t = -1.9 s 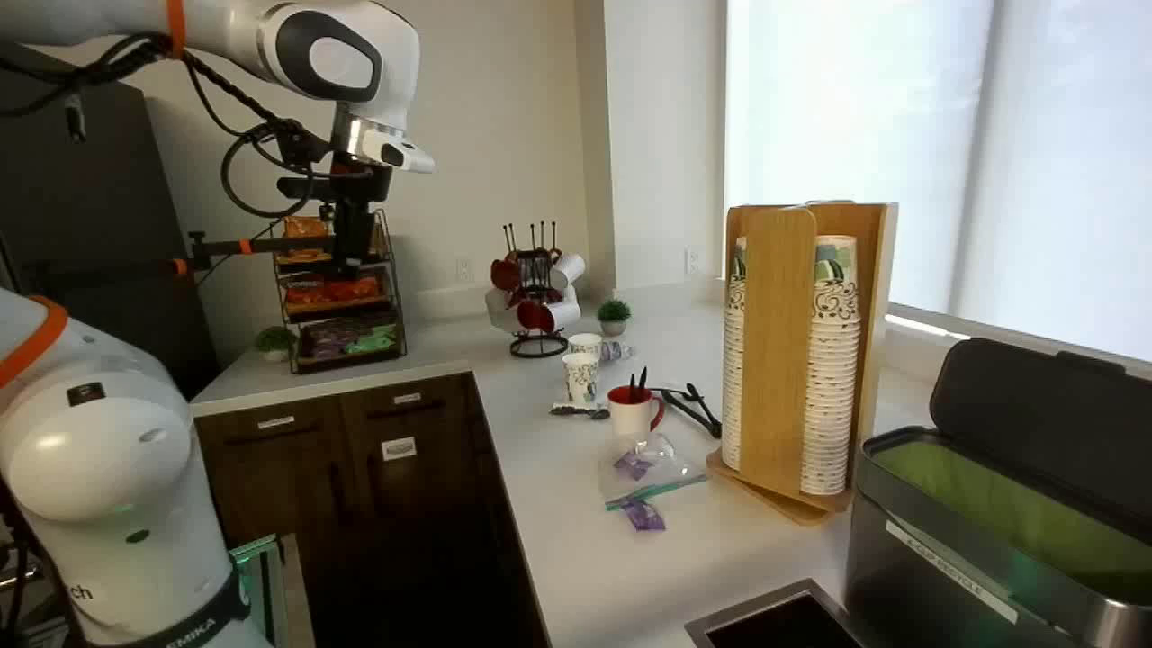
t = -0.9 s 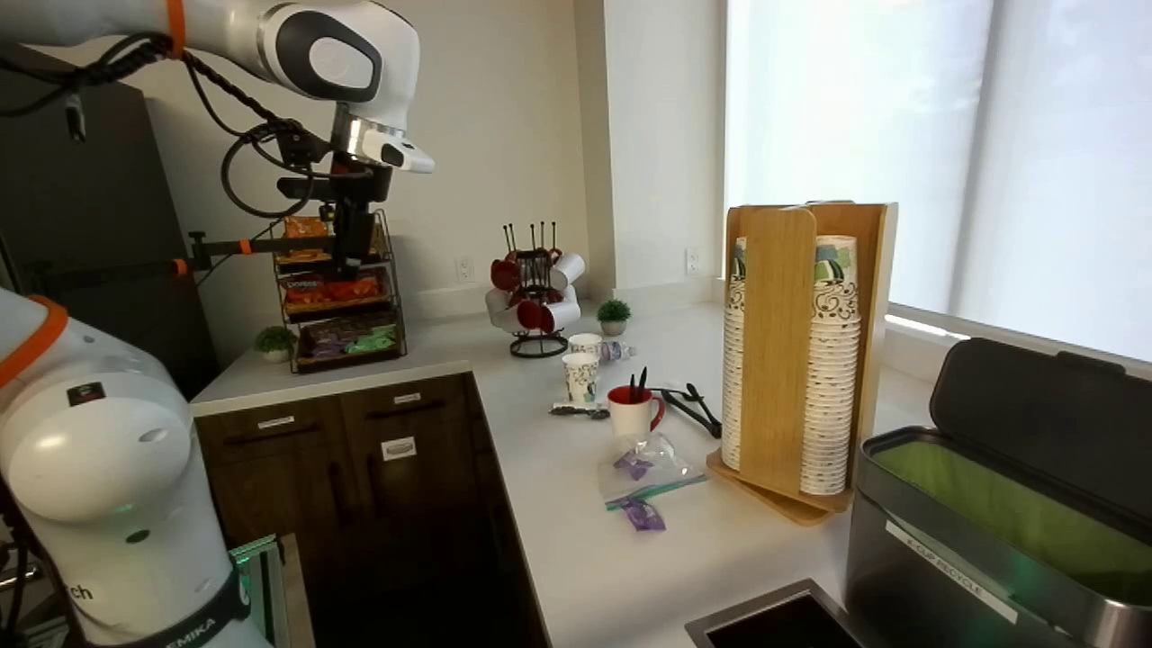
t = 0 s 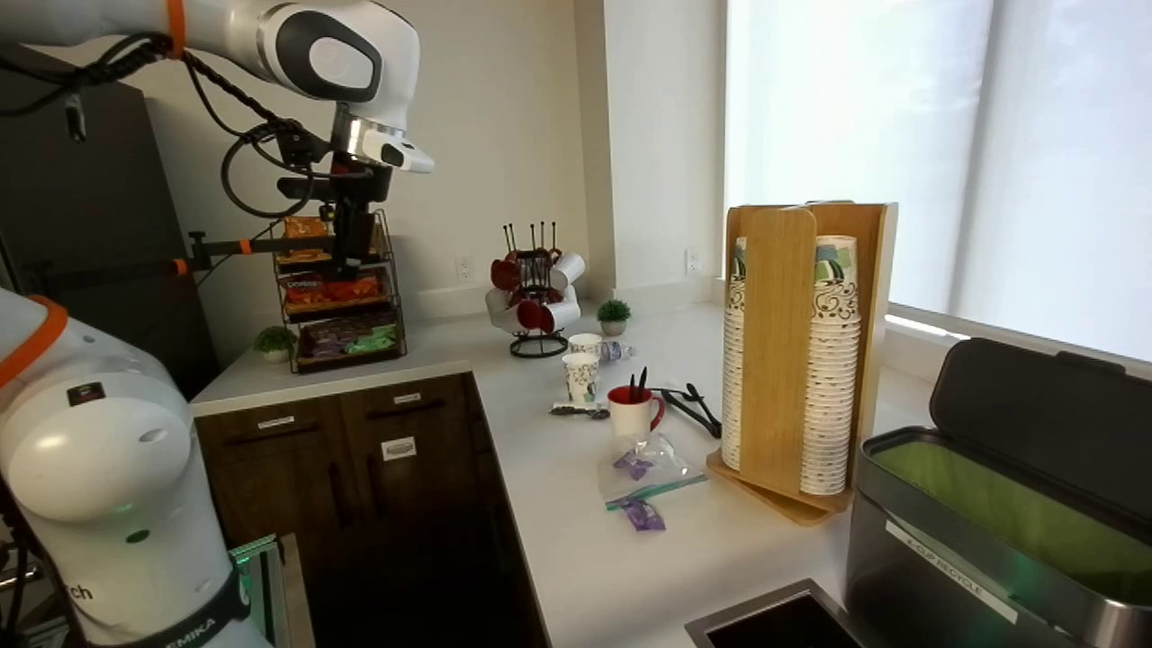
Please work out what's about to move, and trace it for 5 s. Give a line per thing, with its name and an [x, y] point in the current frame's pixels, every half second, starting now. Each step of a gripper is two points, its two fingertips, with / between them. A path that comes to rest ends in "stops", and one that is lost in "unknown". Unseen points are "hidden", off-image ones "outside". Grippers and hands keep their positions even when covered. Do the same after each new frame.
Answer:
gripper: [350, 282]/[341, 262] [350, 282]/[341, 262] [350, 282]/[341, 262] [350, 282]/[341, 262] [382, 271]/[375, 250] [514, 251]/[502, 236] [538, 246]/[526, 233] [537, 246]/[526, 233] [582, 266]/[567, 261] [601, 291]/[583, 295] [600, 300]/[584, 307]

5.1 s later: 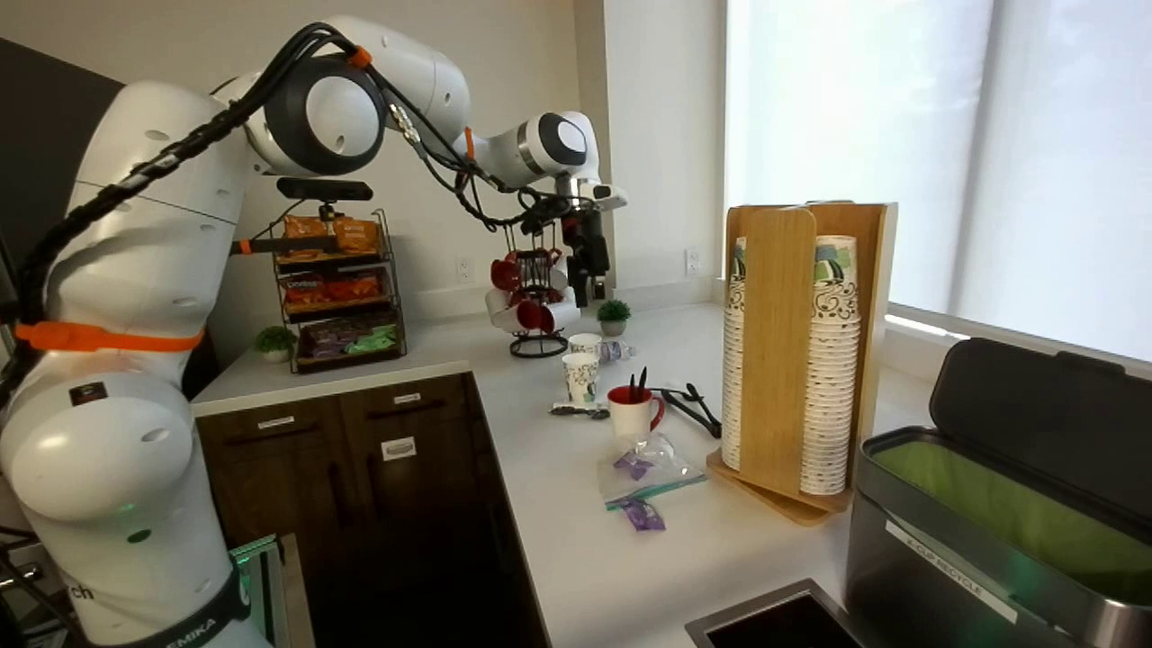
gripper: [601, 300]/[585, 307] [608, 348]/[589, 358] [611, 360]/[591, 373] [639, 368]/[609, 385] [646, 371]/[610, 389] [635, 369]/[595, 383] [641, 373]/[599, 386] [641, 372]/[601, 386] [636, 379]/[597, 390] [631, 382]/[594, 390] [633, 389]/[597, 395]

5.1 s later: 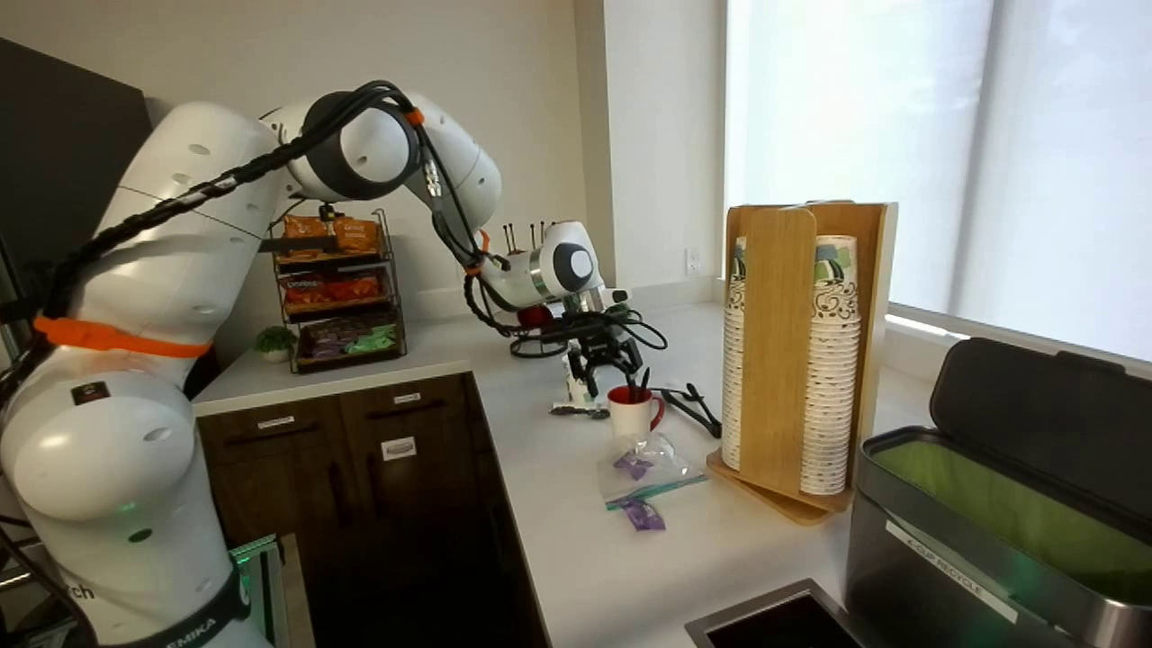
white and red mug with pens: [632, 410] [632, 410] [635, 410] [626, 412] [615, 405] [599, 400] [581, 398] [574, 404] [567, 409] stops
gripper: [633, 391]/[598, 396] [625, 403]/[610, 405] [617, 405]/[613, 405] [607, 407]/[603, 408] [601, 400]/[597, 402] [581, 393]/[578, 395] [566, 391]/[562, 393] [563, 394]/[559, 397] [551, 402]/[547, 404] [552, 398]/[544, 403] [565, 382]/[538, 399]

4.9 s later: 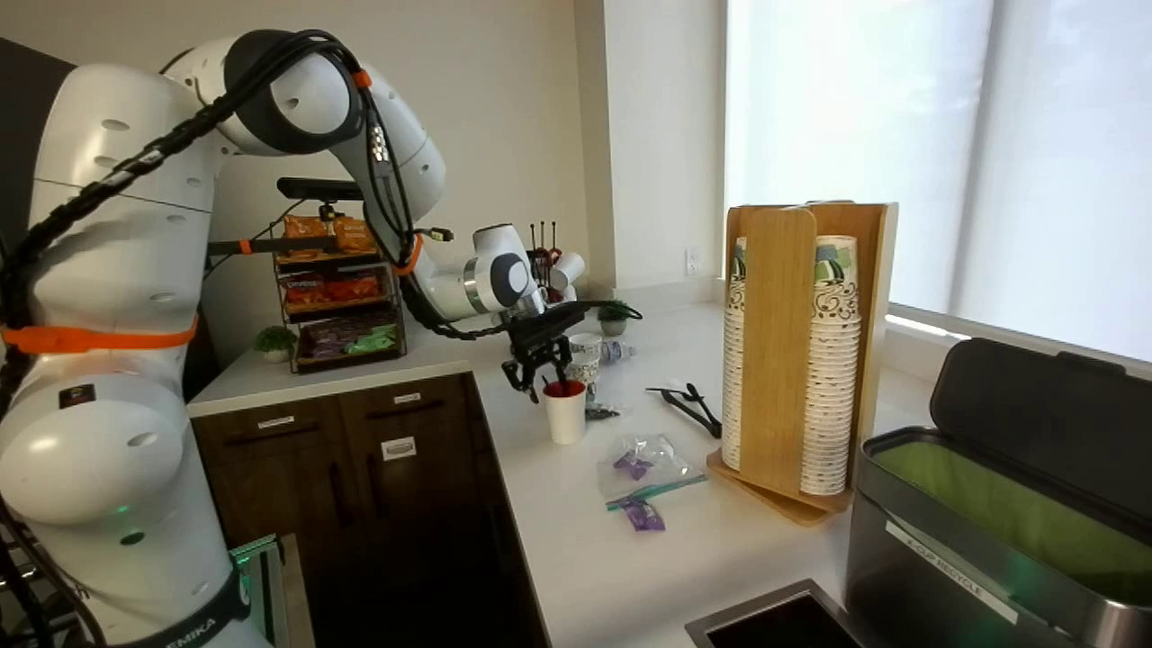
gripper: [562, 386]/[537, 401] [592, 357]/[555, 377] [649, 334]/[609, 350] [653, 333]/[613, 349] [685, 309]/[646, 327] [700, 304]/[662, 321] [703, 299]/[666, 315] [699, 313]/[663, 327] [700, 320]/[665, 332] [689, 317]/[659, 320] [688, 322]/[661, 320]

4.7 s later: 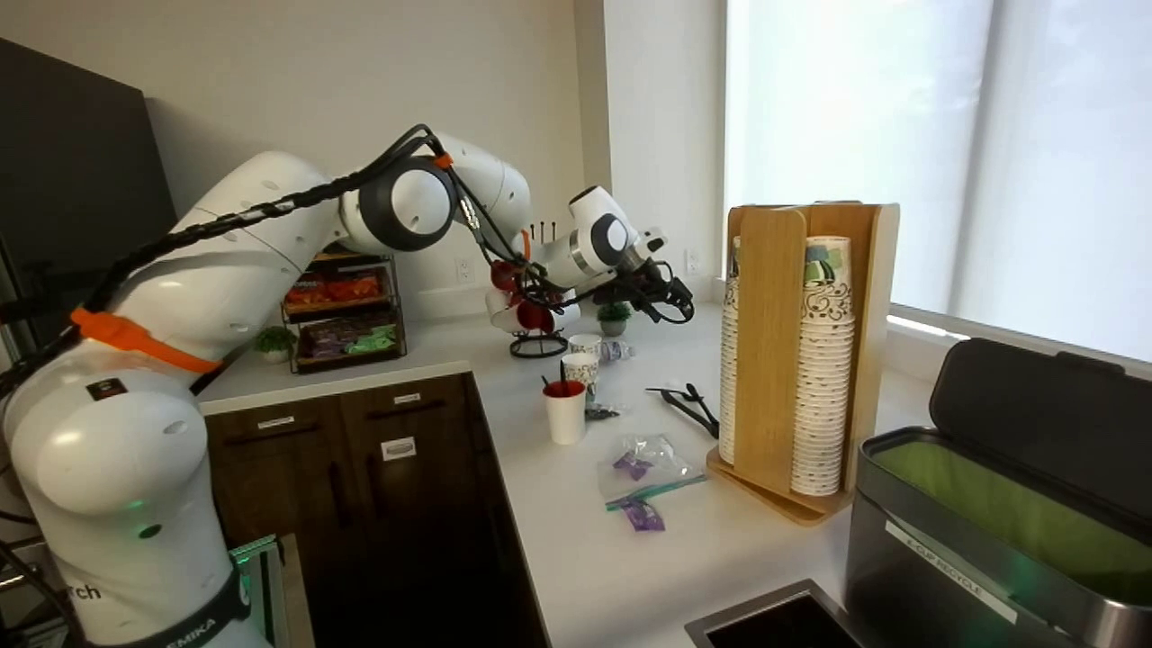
gripper: [690, 316]/[660, 320] [681, 328]/[656, 323] [696, 341]/[677, 327] [682, 340]/[669, 323] [676, 346]/[676, 326] [695, 358]/[703, 335] [687, 346]/[701, 321] [685, 365]/[705, 344] [682, 377]/[705, 359] [675, 389]/[700, 375] [685, 408]/[711, 393]

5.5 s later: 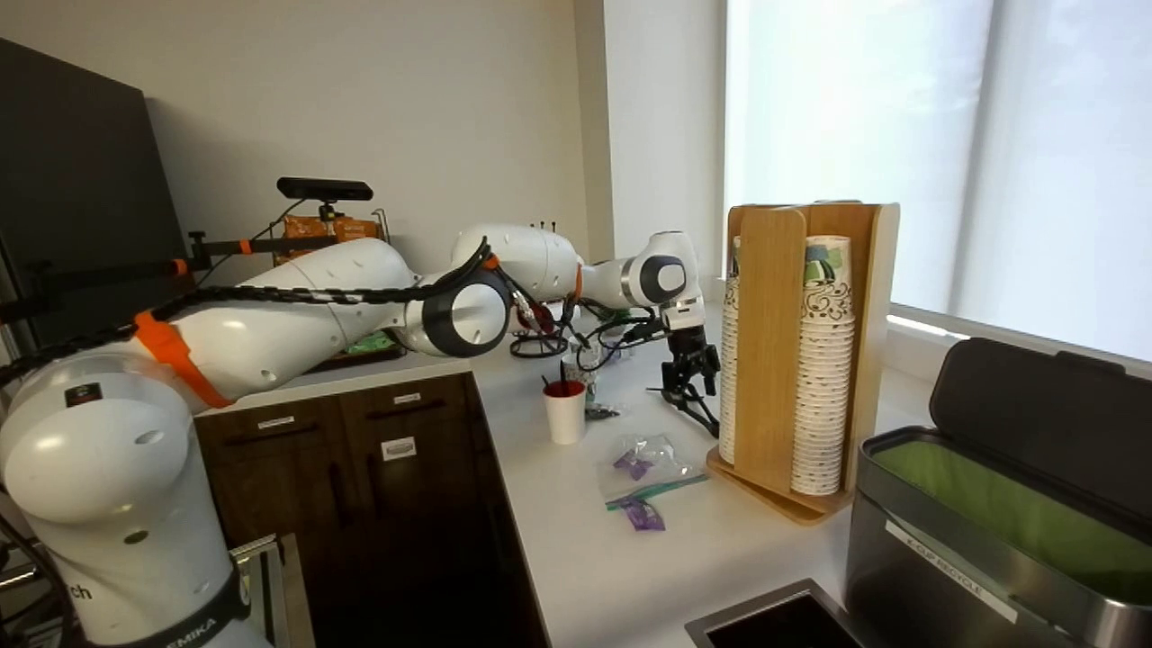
gripper: [686, 410]/[712, 396] [691, 402]/[714, 381] [685, 411]/[709, 391] [685, 413]/[711, 393] [685, 420]/[711, 401] [689, 420]/[703, 412] [692, 419]/[694, 418] [688, 422]/[690, 421] [686, 416]/[703, 407] [679, 411]/[708, 395] [675, 417]/[700, 401]

